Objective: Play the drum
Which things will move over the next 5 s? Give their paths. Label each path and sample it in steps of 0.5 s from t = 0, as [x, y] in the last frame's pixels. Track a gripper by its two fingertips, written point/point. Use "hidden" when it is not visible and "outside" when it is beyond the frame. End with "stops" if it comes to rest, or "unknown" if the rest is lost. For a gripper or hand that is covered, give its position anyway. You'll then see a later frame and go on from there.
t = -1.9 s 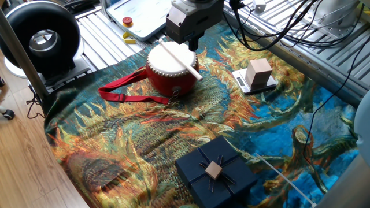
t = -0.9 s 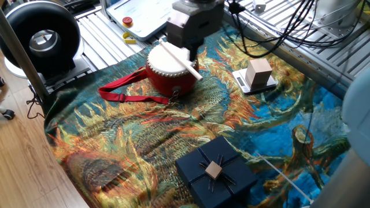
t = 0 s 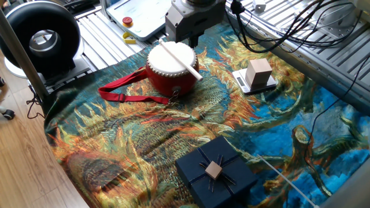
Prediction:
gripper: [191, 50]/[201, 46] [195, 29]/[206, 26] [206, 13]/[216, 7] [197, 11]/[207, 6] [196, 12]/[207, 6] [189, 20]/[210, 8] [188, 28]/[213, 17] [186, 37]/[211, 26] [184, 43]/[208, 33] [184, 48]/[207, 38] [188, 51]/[212, 40]

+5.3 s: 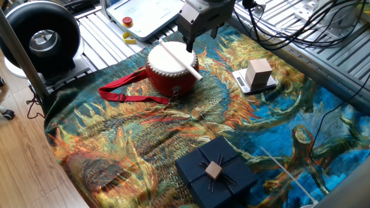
gripper: [192, 52]/[214, 40] [193, 53]/[215, 40] [192, 53]/[215, 41] [191, 53]/[214, 41] [190, 53]/[213, 42] [196, 55]/[218, 43] [198, 59]/[221, 47] [198, 59]/[221, 47] [196, 62]/[219, 51] [194, 71]/[215, 59] [192, 79]/[212, 67]

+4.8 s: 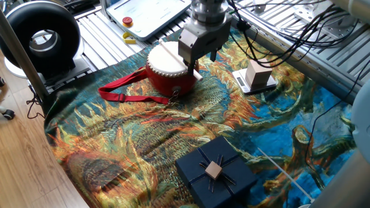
wooden drumstick: [181, 60] [181, 60] [181, 60] [181, 60] [181, 60] [181, 60] [181, 60] [183, 58] [185, 54] [192, 52] [198, 49]
gripper: [193, 75]/[214, 63] [190, 82]/[210, 70] [187, 84]/[208, 73] [184, 83]/[205, 72] [186, 81]/[202, 73] [191, 78]/[199, 74] [192, 78]/[200, 74] [192, 78]/[200, 74] [196, 74]/[204, 70] [204, 72]/[213, 67] [211, 69]/[220, 65]

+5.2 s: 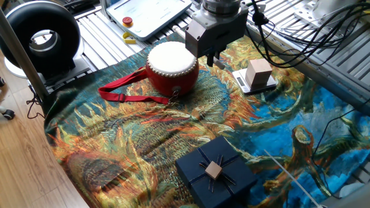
wooden drumstick: [201, 48] [196, 54] [189, 62] [186, 66] [189, 63] [192, 54] [190, 45] [186, 44] [182, 46] [179, 48] [177, 50]
gripper: [211, 68]/[220, 64] [206, 73]/[216, 69] [198, 87]/[207, 83] [196, 92]/[205, 87] [200, 87]/[209, 83] [205, 74]/[214, 69] [204, 66]/[213, 61] [199, 66]/[208, 61] [194, 67]/[203, 62] [191, 69]/[199, 64] [189, 71]/[197, 67]

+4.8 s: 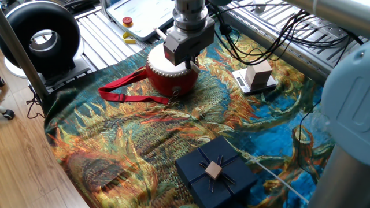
wooden drumstick: [177, 50] [178, 50] [182, 47] [181, 51] [179, 55] [178, 59] [178, 58] [178, 61] stops
gripper: [189, 70]/[197, 65] [191, 69]/[199, 65] [195, 67]/[203, 62] [189, 73]/[198, 69] [187, 78]/[196, 74] [190, 80]/[198, 76] [191, 81]/[199, 76] [191, 81]/[199, 76] [191, 80]/[199, 75] [191, 78]/[199, 74] [191, 77]/[199, 72]

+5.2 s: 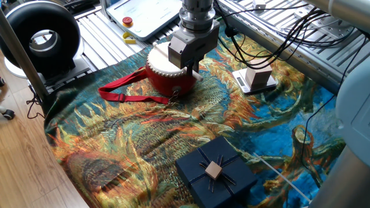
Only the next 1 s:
gripper: [191, 76]/[199, 71] [196, 71]/[204, 66] [201, 68]/[210, 63]

